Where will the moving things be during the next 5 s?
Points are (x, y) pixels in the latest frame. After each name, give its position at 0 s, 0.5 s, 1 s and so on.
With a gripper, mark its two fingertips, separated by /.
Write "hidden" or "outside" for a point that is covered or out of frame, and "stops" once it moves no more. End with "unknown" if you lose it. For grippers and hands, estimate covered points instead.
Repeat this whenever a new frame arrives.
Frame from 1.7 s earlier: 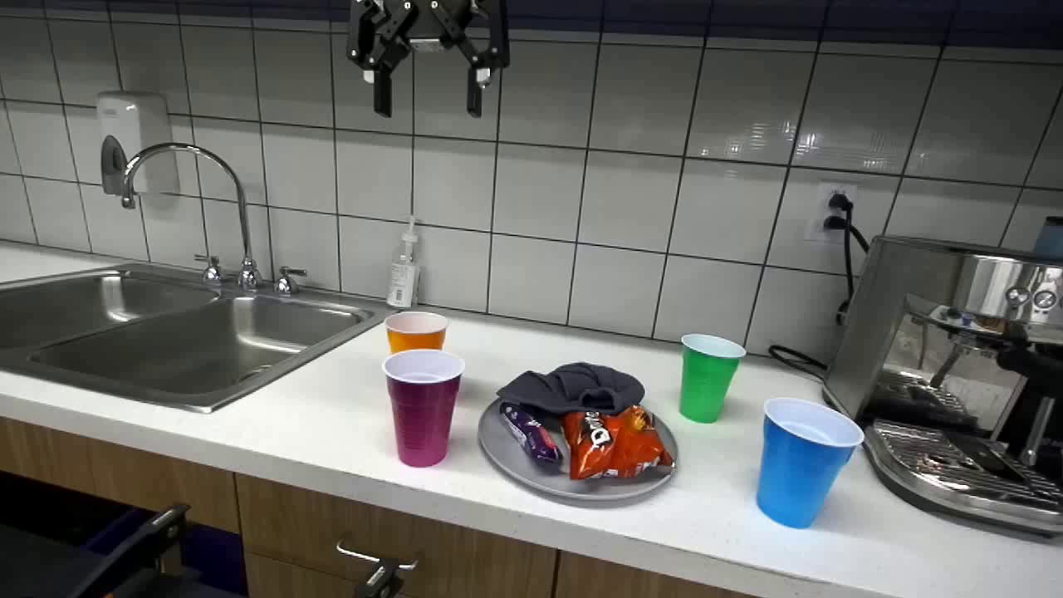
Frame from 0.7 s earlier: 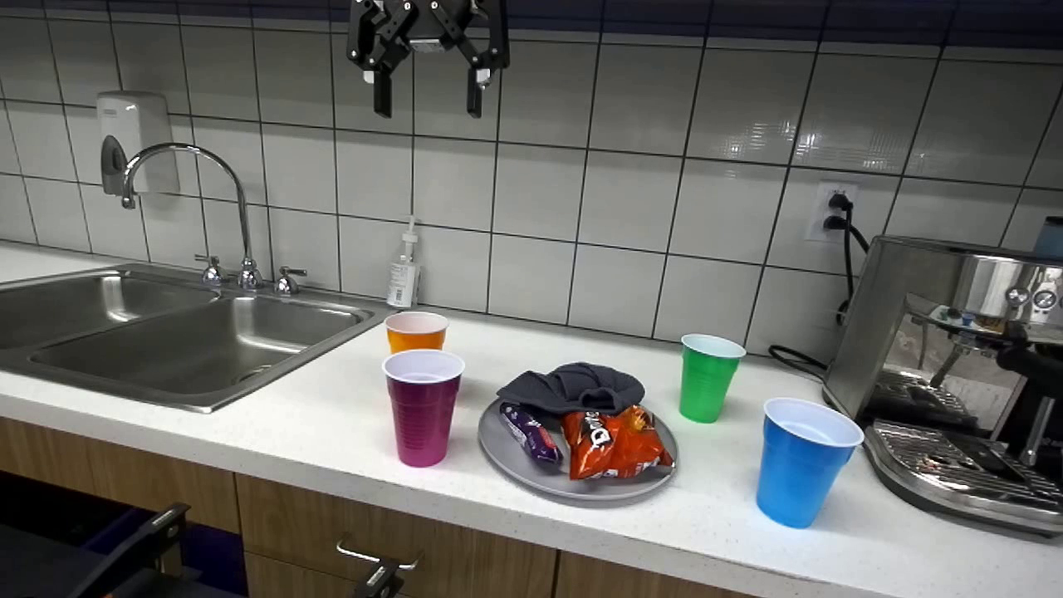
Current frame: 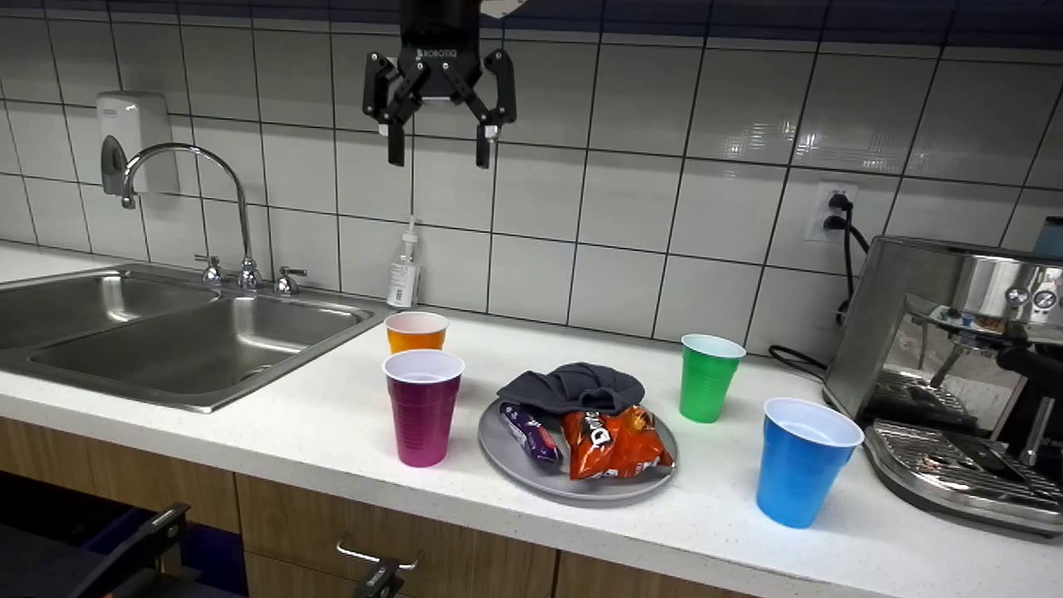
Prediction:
gripper: (482, 168)/(401, 165) (513, 211)/(437, 208) (547, 250)/(474, 248) (565, 293)/(494, 289) (573, 321)/(510, 315) (580, 336)/(524, 325) (581, 336)/(526, 326) (572, 341)/(520, 328) (573, 355)/(527, 338) (583, 372)/(543, 354) (591, 389)/(551, 370)

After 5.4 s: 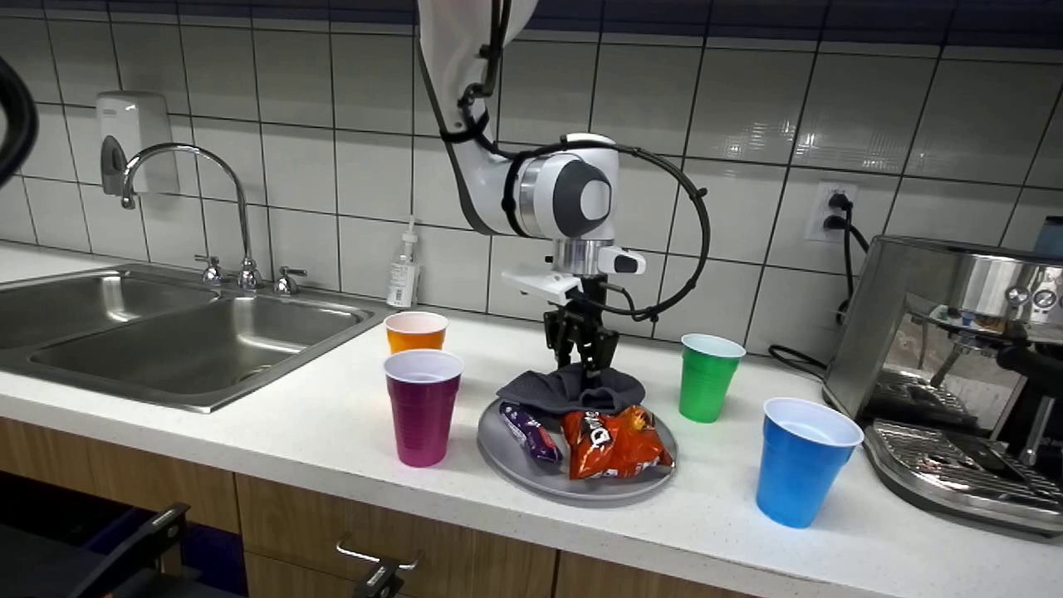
dark grey cloth: (573, 390) (576, 390) (581, 381) (578, 363) (564, 349) (548, 332) (536, 332) (525, 341) (518, 348) stops
gripper: (588, 392)/(563, 380) (581, 389)/(578, 388) (591, 369)/(588, 367) (585, 334)/(582, 333) (567, 318)/(565, 317) (552, 299)/(549, 298) (533, 291)/(530, 290) (524, 315)/(522, 315) (541, 325)/(525, 319) (573, 322)/(536, 314) (599, 329)/(555, 323)

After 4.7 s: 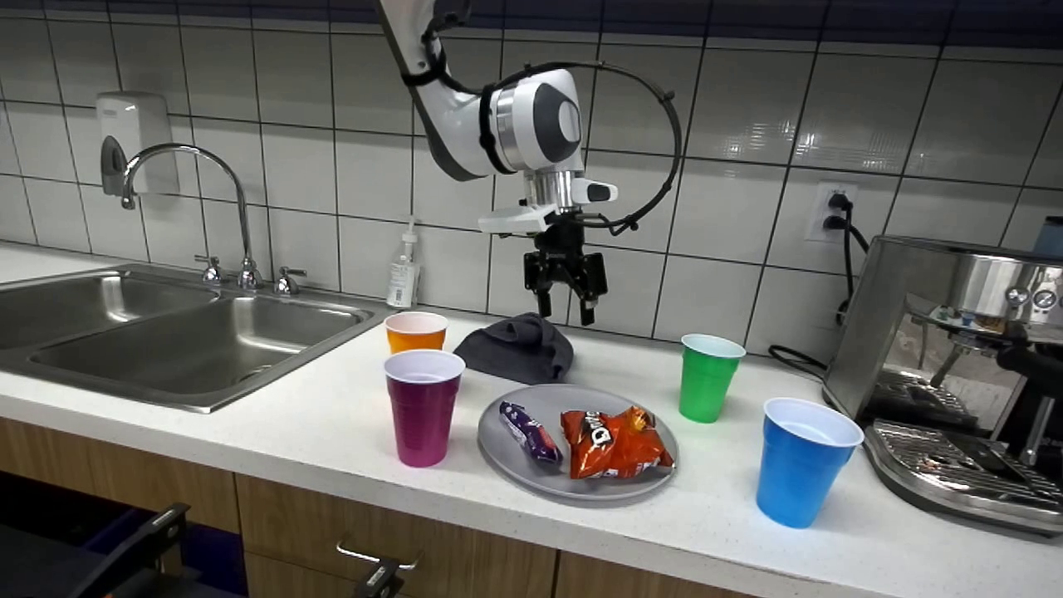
red chip bag: (615, 444) (615, 444) (615, 444) (615, 444) (615, 444) (613, 443) (612, 442) (611, 442) (615, 439) (620, 428) (623, 397)
gripper: (588, 324)/(546, 318) (609, 335)/(563, 328) (633, 354)/(579, 344) (648, 377)/(590, 363) (646, 387)/(590, 369) (643, 408)/(588, 387) (641, 424)/(590, 403) (626, 424)/(607, 416) (620, 420)/(619, 419) (623, 412)/(622, 412) (626, 377)/(626, 377)

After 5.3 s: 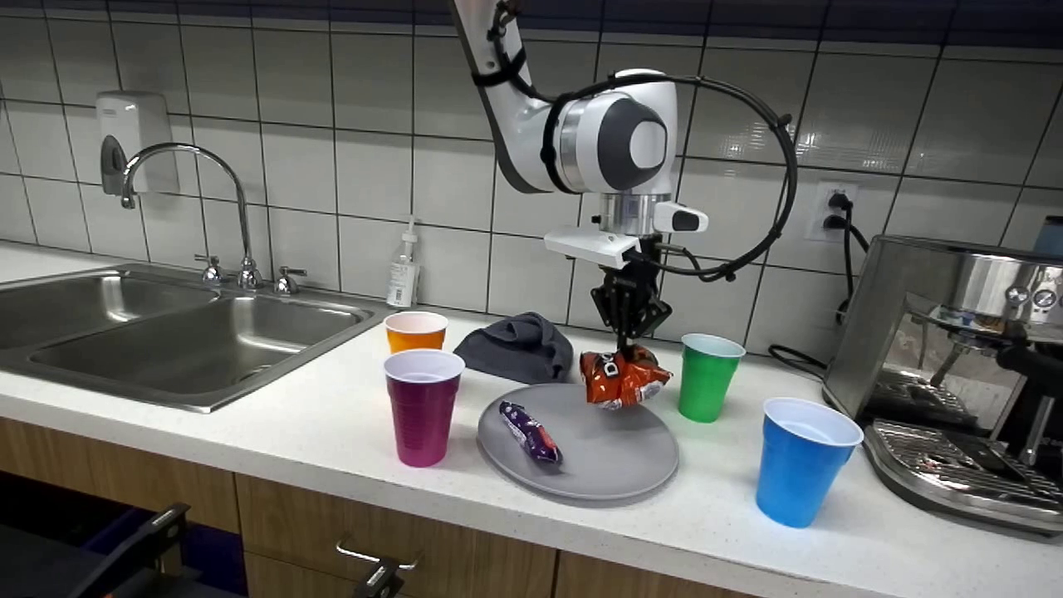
gripper: (626, 361)/(625, 361) (630, 355)/(629, 355) (632, 348)/(631, 348) (624, 349)/(624, 349) (626, 356)/(618, 352) (644, 342)/(615, 329) (650, 346)/(610, 330) (644, 362)/(596, 345) (629, 371)/(570, 355) (608, 374)/(543, 361) (606, 375)/(541, 362)

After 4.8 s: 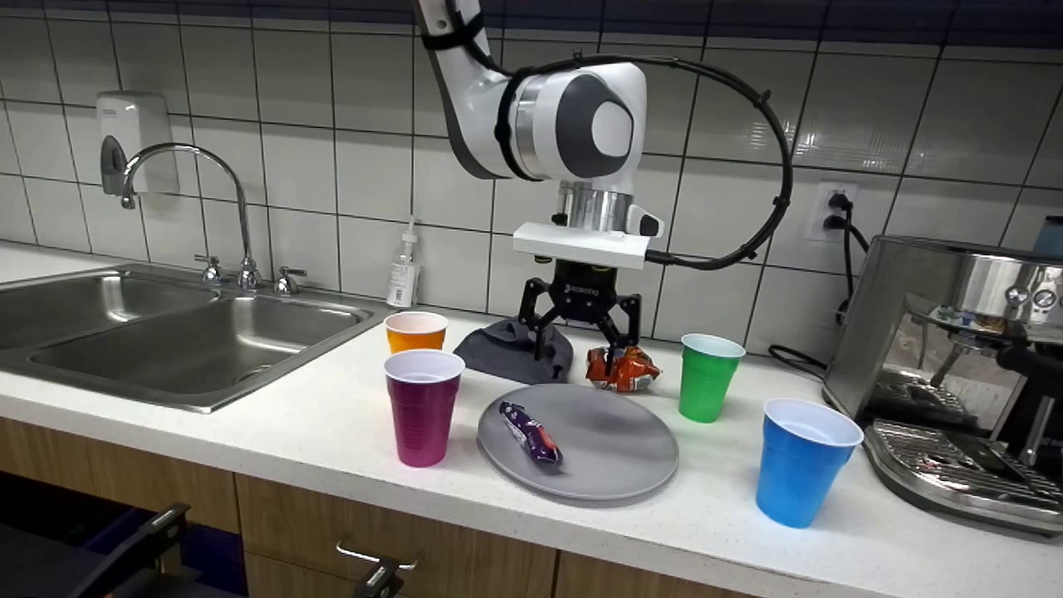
purple candy bar: (530, 434) (530, 434) (530, 434) (530, 434) (530, 434) (530, 434) (530, 434) (532, 435) (536, 434) (541, 432) (563, 423)
gripper: (606, 375)/(541, 362) (606, 375)/(540, 362) (583, 376)/(520, 363) (575, 377)/(512, 367) (573, 388)/(508, 383) (571, 402)/(506, 400) (566, 415)/(503, 417) (564, 425)/(503, 429) (547, 436)/(522, 437) (540, 436)/(529, 436) (560, 428)/(550, 428)

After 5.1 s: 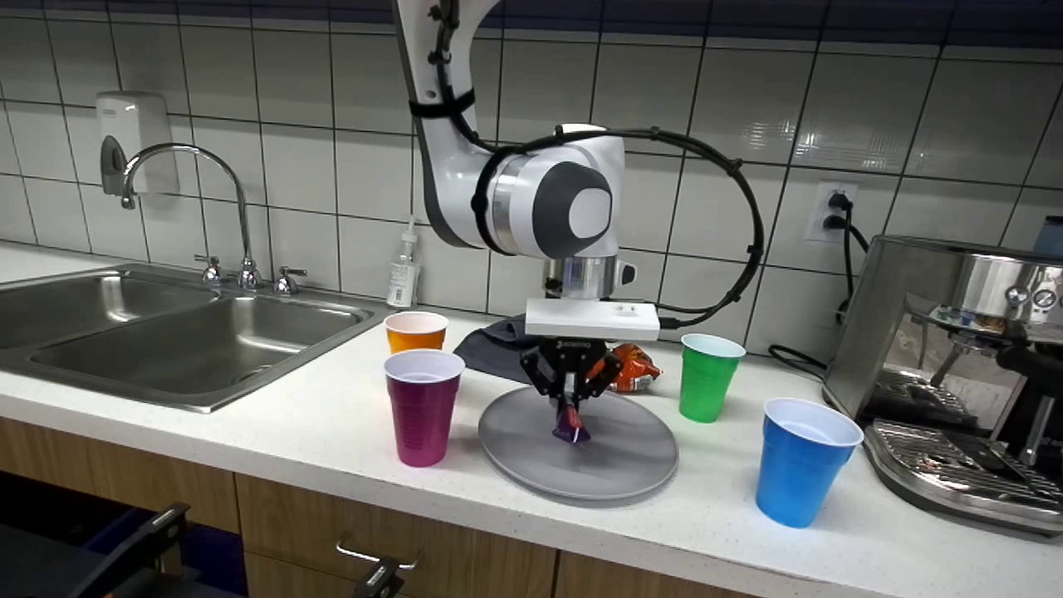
purple candy bar: (570, 420) (599, 406) (631, 406) (662, 406) (692, 410) (711, 432) (733, 446) stops
gripper: (570, 423)/(560, 423) (604, 408)/(593, 407) (633, 414)/(622, 412) (667, 410)/(656, 406) (699, 415)/(689, 411) (728, 425)/(718, 421) (754, 436)/(725, 426) (774, 425)/(713, 404) (776, 413)/(714, 393) (783, 379)/(720, 363) (780, 360)/(714, 347)

